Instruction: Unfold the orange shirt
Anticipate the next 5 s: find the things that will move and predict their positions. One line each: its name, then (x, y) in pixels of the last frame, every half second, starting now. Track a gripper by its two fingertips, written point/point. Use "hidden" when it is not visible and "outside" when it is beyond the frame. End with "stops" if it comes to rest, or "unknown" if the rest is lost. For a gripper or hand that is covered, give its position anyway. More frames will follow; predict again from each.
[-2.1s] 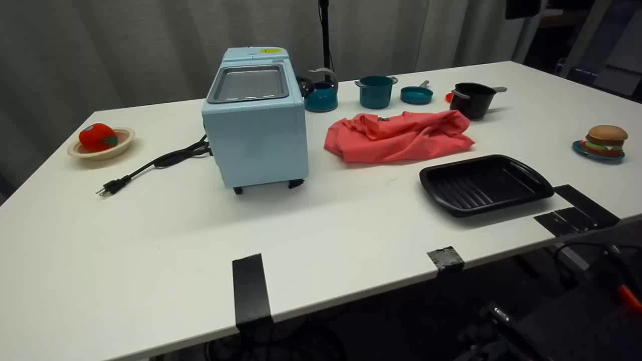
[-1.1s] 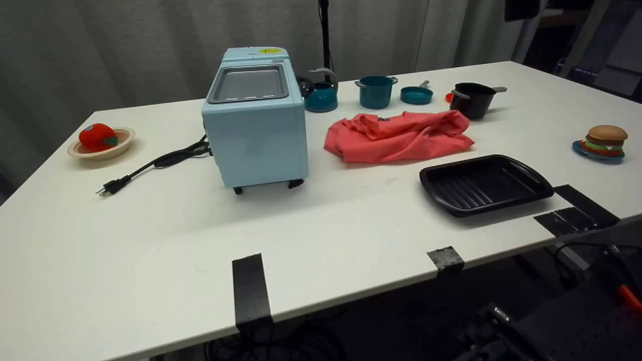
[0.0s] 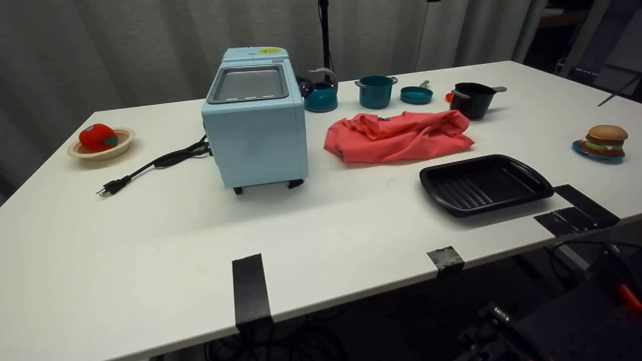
orange shirt: (397, 137) (397, 137) (397, 137) (397, 137) (397, 137) (397, 137) (397, 137) (397, 137) (397, 137) (392, 131) (389, 127)
gripper: outside/(437, 1) (415, 19)/(378, 23) (401, 22)/(365, 24) (396, 43)/(362, 47) (381, 83)/(349, 88) (374, 105)/(343, 110) (378, 116)/(348, 121) (375, 123)/(358, 126) (374, 123)/(373, 123) (368, 98)/(367, 98) (359, 80)/(358, 81)

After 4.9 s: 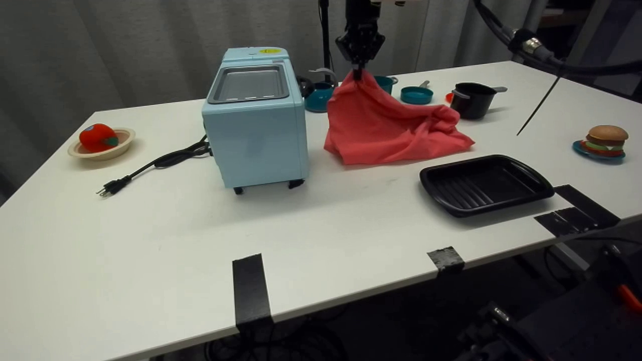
orange shirt: (388, 126) (392, 134) (397, 141) (396, 149) (394, 155) (393, 170) (392, 180) stops
gripper: (360, 79)/(359, 80) (364, 108)/(363, 108) (385, 136)/(384, 137) (401, 155)/(401, 155) (409, 171)/(409, 171) (414, 175)/(411, 179) (421, 140)/(408, 147) (418, 119)/(395, 129) (407, 118)/(380, 131) (407, 127)/(379, 142) (417, 136)/(390, 153)

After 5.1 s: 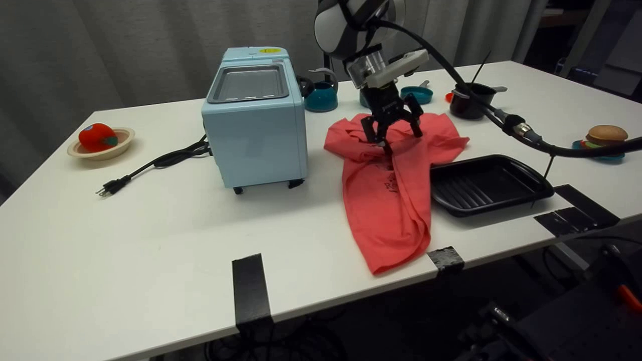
gripper: (420, 137)/(393, 154) (416, 140)/(390, 157) (413, 139)/(387, 157) (417, 139)/(391, 157) (417, 143)/(398, 155) (410, 149)/(407, 151) (412, 134)/(410, 135) (434, 136)/(432, 137) (470, 149)/(456, 159) (485, 157)/(469, 170) (464, 159)/(442, 176)

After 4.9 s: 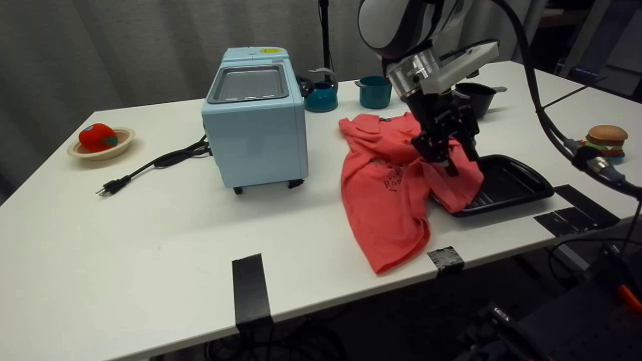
orange shirt: (403, 183) (403, 183) (403, 183) (403, 183) (404, 183) (411, 184) (423, 187) (430, 193) stops
gripper: (475, 160)/(456, 175) (441, 157)/(412, 179) (447, 169)/(419, 192) (449, 183)/(435, 196) (445, 189)/(444, 190) (494, 177)/(493, 178) (541, 184)/(541, 185) (566, 194)/(560, 209) (564, 172)/(549, 203) (542, 117)/(516, 143) (517, 68)/(485, 91)

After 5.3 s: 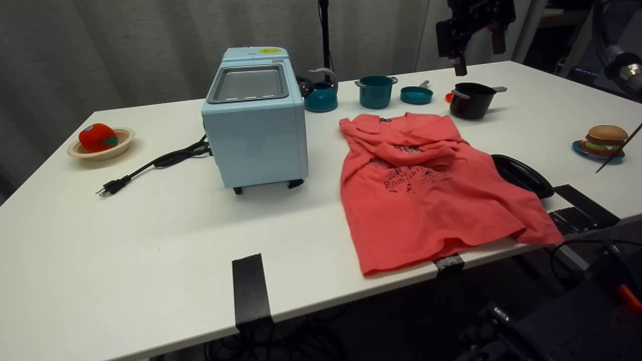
gripper: (500, 53)/(465, 74) (465, 74)/(430, 86) (441, 99)/(409, 106) (436, 105)/(405, 112) (435, 101)/(404, 108) (418, 89)/(389, 95) (401, 93)/(373, 98) (400, 95)/(372, 100) (397, 101)/(372, 107) (391, 104)/(372, 113) (394, 103)/(381, 112)

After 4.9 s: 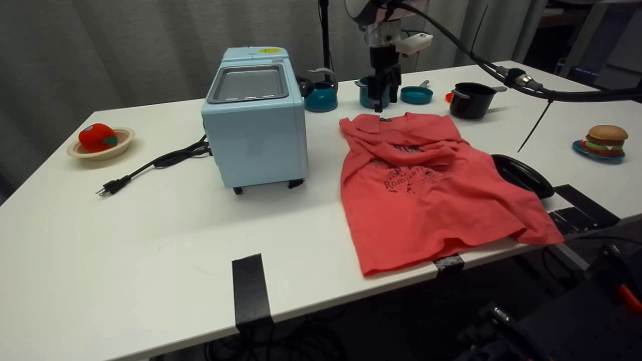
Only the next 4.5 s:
gripper: (394, 103)/(381, 112) (394, 103)/(381, 112) (393, 104)/(379, 113) (398, 90)/(384, 99) (417, 83)/(400, 92) (437, 102)/(418, 113) (450, 146)/(430, 160) (440, 145)/(421, 159) (433, 152)/(426, 157) (427, 149)/(426, 149)

